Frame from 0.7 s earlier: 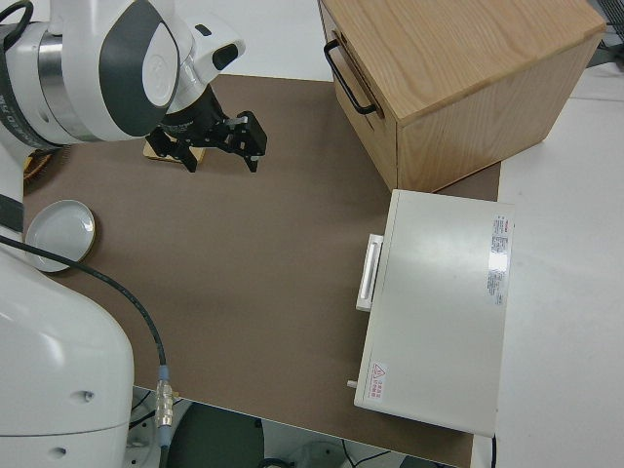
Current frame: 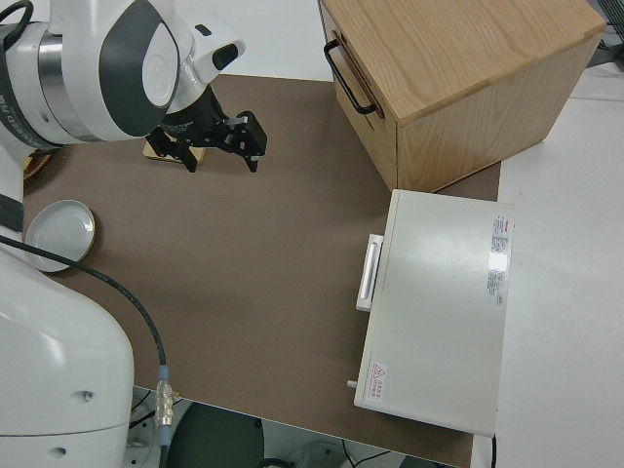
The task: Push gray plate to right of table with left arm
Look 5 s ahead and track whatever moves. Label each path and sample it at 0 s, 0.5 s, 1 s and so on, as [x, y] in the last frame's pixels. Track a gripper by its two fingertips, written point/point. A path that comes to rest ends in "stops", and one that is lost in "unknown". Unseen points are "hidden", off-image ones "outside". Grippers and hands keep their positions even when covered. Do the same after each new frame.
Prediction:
gray plate: [59, 236] [59, 236] [59, 236] [59, 236] [59, 236] [59, 236] [59, 236] [60, 236] [61, 235] [69, 237] [86, 240]
left gripper: outside outside outside outside outside outside [27, 248]/[44, 235] [31, 244]/[42, 235] [35, 241]/[41, 234] [44, 241]/[47, 236] [59, 244]/[62, 240]

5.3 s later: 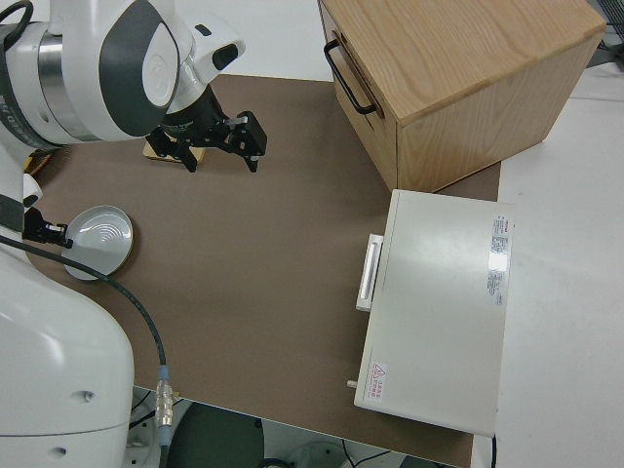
gray plate: [97, 243] [131, 244] [165, 244] [191, 245] [199, 244] [208, 244] [213, 244] stops
left gripper: [69, 247]/[72, 243] [102, 249]/[105, 246] [134, 252]/[137, 249] [159, 254]/[163, 251] [168, 254]/[174, 252] [177, 254]/[185, 253] [157, 243]/[171, 243] [110, 223]/[135, 223] [64, 204]/[98, 203] outside outside

